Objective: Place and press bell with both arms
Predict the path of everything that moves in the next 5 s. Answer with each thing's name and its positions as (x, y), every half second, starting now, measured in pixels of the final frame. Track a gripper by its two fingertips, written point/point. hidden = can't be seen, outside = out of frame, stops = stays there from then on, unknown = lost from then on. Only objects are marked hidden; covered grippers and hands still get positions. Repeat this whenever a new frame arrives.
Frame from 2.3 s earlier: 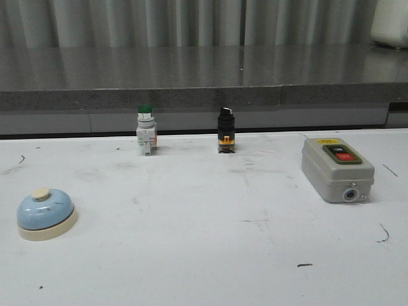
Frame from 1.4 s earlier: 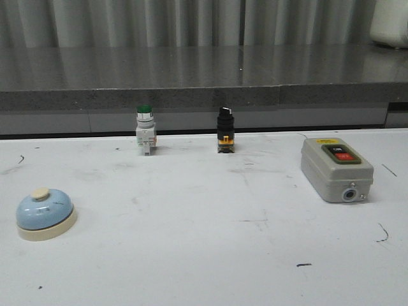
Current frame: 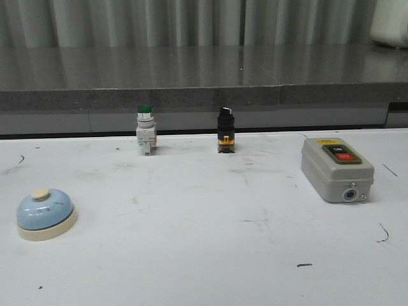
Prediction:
blue bell with cream base: (47, 215) (47, 215) (47, 215) (47, 215) (47, 215) (57, 208) (137, 196) (186, 190) stops
robot's left gripper: outside outside outside/(2, 130) (28, 183)/(75, 183) (32, 224)/(78, 225) (50, 213)/(82, 215) (165, 180)/(193, 186) (181, 190)/(210, 201) (183, 151)/(213, 159) (86, 74)/(87, 74) outside

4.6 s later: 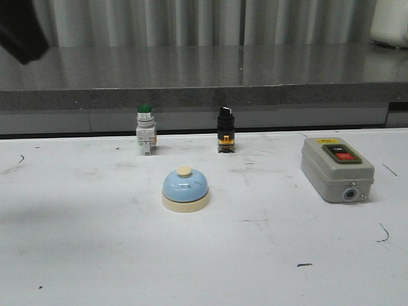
robot's left gripper: (28, 57)/(28, 57) outside outside outside outside outside outside outside outside outside outside
robot's right gripper: outside outside outside outside outside outside (273, 84)/(273, 84) (185, 137)/(185, 137) (180, 164)/(180, 164) (187, 98)/(187, 98) (388, 40)/(388, 40)

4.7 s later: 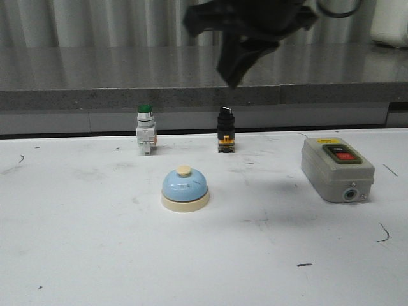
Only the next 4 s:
robot's right gripper: (232, 72)/(232, 72) outside outside outside outside outside outside outside outside

